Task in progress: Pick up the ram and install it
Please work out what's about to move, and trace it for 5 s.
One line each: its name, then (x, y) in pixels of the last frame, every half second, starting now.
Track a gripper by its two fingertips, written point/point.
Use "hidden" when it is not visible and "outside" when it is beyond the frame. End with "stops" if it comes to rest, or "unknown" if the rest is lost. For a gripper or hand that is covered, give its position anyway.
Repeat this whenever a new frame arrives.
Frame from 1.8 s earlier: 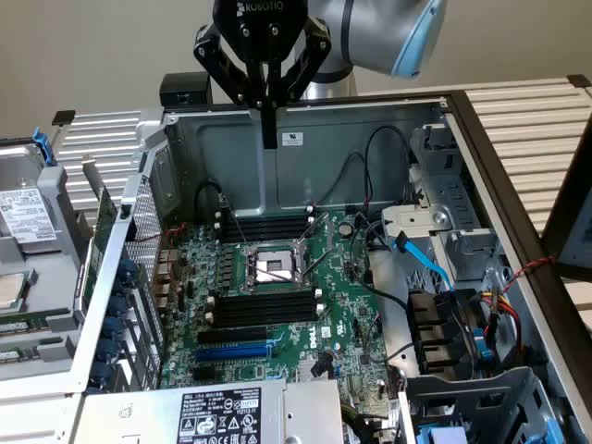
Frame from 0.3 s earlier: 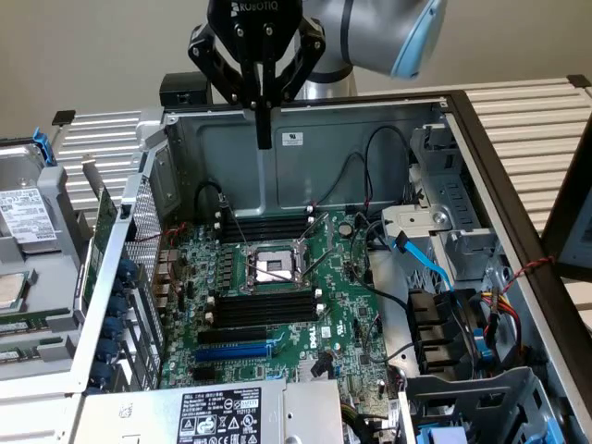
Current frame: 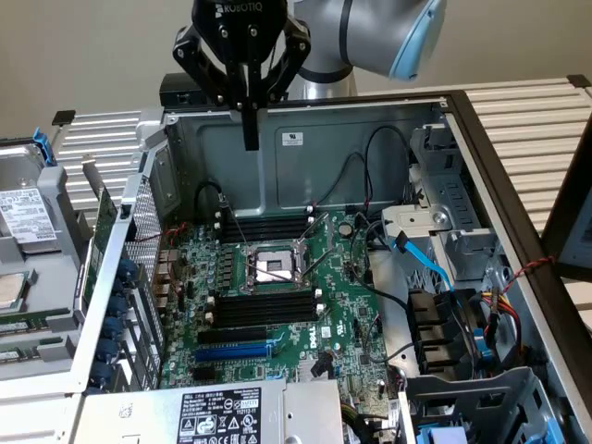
black Robotiq gripper: (249, 150)/(255, 150) (227, 152)/(234, 152) (206, 154)/(213, 154) (183, 156)/(191, 156) (161, 159)/(168, 159) (138, 164)/(145, 164) (115, 170)/(123, 170) (94, 176)/(102, 176) (72, 181)/(80, 181) (52, 187)/(60, 186) (28, 191)/(36, 191)

